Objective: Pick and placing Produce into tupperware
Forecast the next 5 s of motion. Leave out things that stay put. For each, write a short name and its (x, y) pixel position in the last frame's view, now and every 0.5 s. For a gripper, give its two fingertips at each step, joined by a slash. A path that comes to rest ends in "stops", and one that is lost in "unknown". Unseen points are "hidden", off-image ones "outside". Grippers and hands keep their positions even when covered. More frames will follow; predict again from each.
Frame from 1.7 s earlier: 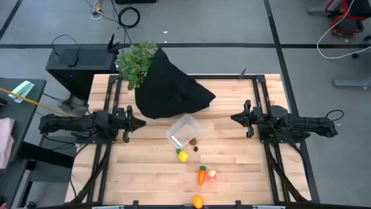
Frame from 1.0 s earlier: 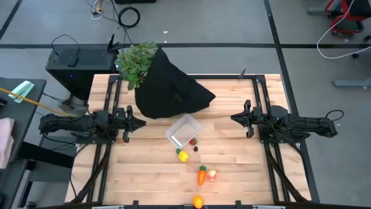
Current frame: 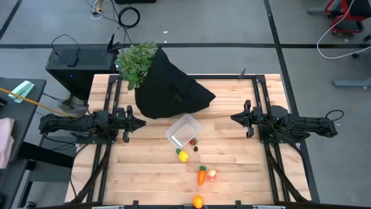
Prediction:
robot's left gripper: (147, 122)/(146, 124) (147, 122)/(146, 125) (147, 123)/(146, 124) (147, 123)/(146, 124) (138, 116)/(138, 118) (141, 139)/(141, 139) (137, 159)/(137, 159) (146, 172)/(146, 172) (174, 173)/(174, 173) (158, 174)/(158, 175) (144, 163)/(144, 163)
robot's right gripper: (230, 118)/(230, 116) (230, 118)/(230, 116) (230, 118)/(230, 116) (230, 118)/(230, 116) (233, 113)/(232, 112) (243, 105)/(242, 104) (222, 133)/(221, 132) (246, 159)/(245, 158) (261, 185)/(259, 184) (243, 198)/(240, 196) (221, 204)/(219, 201)

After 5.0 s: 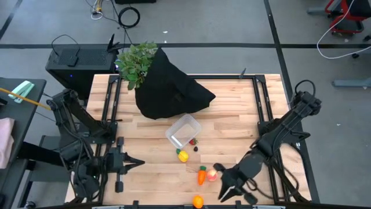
robot's left gripper: (144, 163)/(144, 163) (140, 161)/(140, 162) (138, 162)/(138, 163) stops
robot's right gripper: (221, 204)/(219, 201) (206, 194)/(204, 192) (199, 200)/(194, 194) (206, 200)/(198, 189) (209, 200)/(197, 188) (207, 200)/(194, 189) (204, 207)/(191, 196) (205, 208)/(192, 198) stops

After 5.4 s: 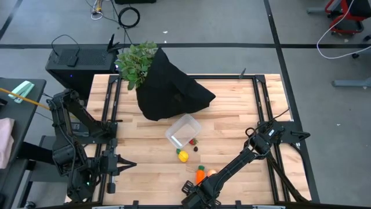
robot's right gripper: (203, 206)/(194, 199) (203, 204)/(195, 197) (198, 191)/(190, 183) (174, 150)/(171, 140) (170, 128)/(174, 119) (173, 134)/(177, 125) (174, 133)/(179, 126) (177, 135)/(182, 128) (174, 137)/(180, 130) stops

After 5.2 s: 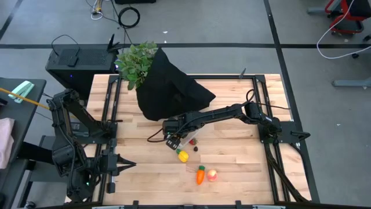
robot's right gripper: (173, 140)/(179, 132) (172, 142)/(178, 132) (178, 138)/(184, 129) (192, 145)/(197, 134) (213, 177)/(214, 164) (224, 183)/(222, 170) (219, 181)/(212, 169) (217, 182)/(207, 170) (216, 184)/(206, 173) (216, 183)/(207, 173) (213, 180)/(205, 170)

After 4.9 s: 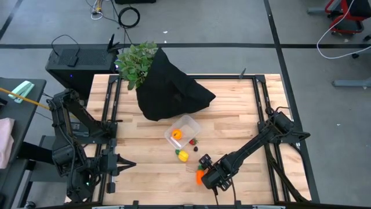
robot's right gripper: (214, 181)/(205, 170) (213, 180)/(206, 170) (215, 176)/(209, 168) (207, 159)/(202, 150) (178, 137)/(180, 126) (180, 128)/(185, 121) stops

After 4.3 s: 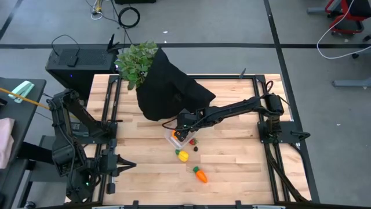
toy carrot: (201, 174) (201, 174) (201, 174) hidden hidden hidden hidden hidden hidden hidden (182, 122)
robot's right gripper: (178, 131)/(185, 125) (178, 130)/(185, 124) (177, 129)/(183, 123) (176, 133)/(182, 126) (186, 162)/(187, 154) (196, 179)/(199, 169) (200, 178)/(206, 169) (198, 178)/(204, 170) (196, 171)/(200, 166) (177, 139)/(181, 134) (181, 128)/(181, 121)

